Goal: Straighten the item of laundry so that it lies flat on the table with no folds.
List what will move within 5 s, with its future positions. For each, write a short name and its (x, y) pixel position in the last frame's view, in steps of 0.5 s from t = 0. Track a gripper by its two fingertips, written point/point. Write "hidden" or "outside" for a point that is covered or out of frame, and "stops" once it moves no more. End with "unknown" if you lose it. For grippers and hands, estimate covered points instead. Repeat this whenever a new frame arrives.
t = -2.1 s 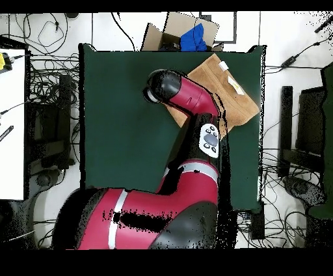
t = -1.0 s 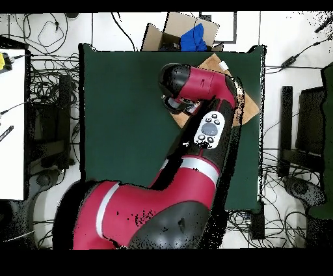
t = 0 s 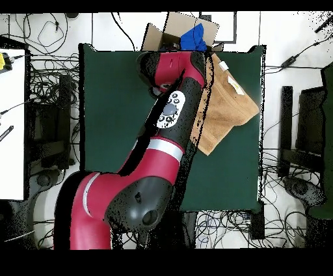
gripper: (186, 102)/(192, 108) (187, 102)/(192, 108) (184, 89)/(190, 97) (177, 82)/(183, 91) (172, 76)/(178, 85) (168, 75)/(174, 84) (170, 84)/(176, 92) (178, 96)/(183, 103) (178, 98)/(184, 105) (180, 96)/(185, 103) (180, 92)/(186, 100)

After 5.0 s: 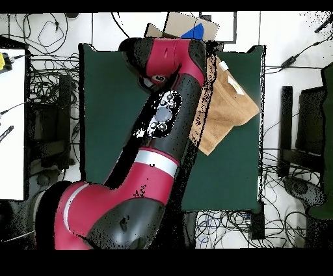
gripper: (180, 92)/(186, 100) (180, 92)/(186, 100) (180, 89)/(185, 97) (178, 89)/(184, 97) (175, 85)/(181, 93) (170, 85)/(175, 92) (167, 87)/(172, 94) (167, 82)/(172, 89) (171, 78)/(176, 85) (173, 79)/(178, 86) (171, 86)/(176, 93)

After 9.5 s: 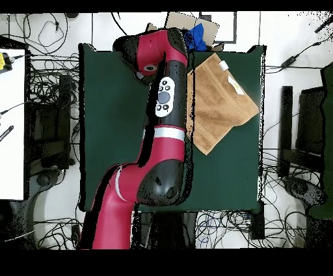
tan towel: (208, 102) (207, 101) (203, 100) (195, 99) (188, 100) (187, 101) (187, 103) (181, 104) (177, 104) (175, 105) (174, 106)
gripper: (174, 88)/(174, 88) (174, 88)/(174, 88) (174, 91)/(174, 91) (168, 94)/(168, 94) (167, 96)/(167, 96) (170, 93)/(170, 93) (173, 102)/(173, 102) (159, 109)/(159, 109) (151, 105)/(151, 105) (150, 97)/(150, 97) (146, 100)/(146, 100)

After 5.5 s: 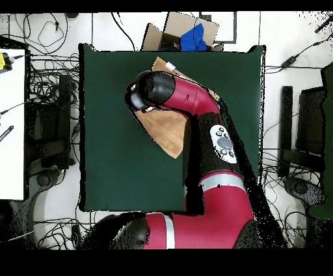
gripper: (140, 100)/(140, 100) (136, 101)/(136, 101) (138, 105)/(138, 105) (139, 106)/(139, 106) (139, 105)/(139, 105) (139, 103)/(139, 103) (130, 100)/(138, 108) (128, 99)/(136, 107) (148, 88)/(156, 96) (190, 94)/(199, 99) (201, 109)/(212, 110)

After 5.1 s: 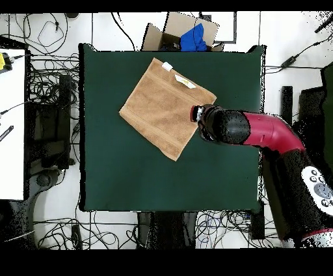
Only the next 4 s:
gripper: (196, 109)/(207, 110) (186, 109)/(197, 109) (185, 110)/(196, 110) (185, 110)/(196, 110) (184, 109)/(195, 110) (181, 107)/(192, 107) (179, 108)/(190, 108) (180, 105)/(191, 105) (186, 106)/(198, 106)

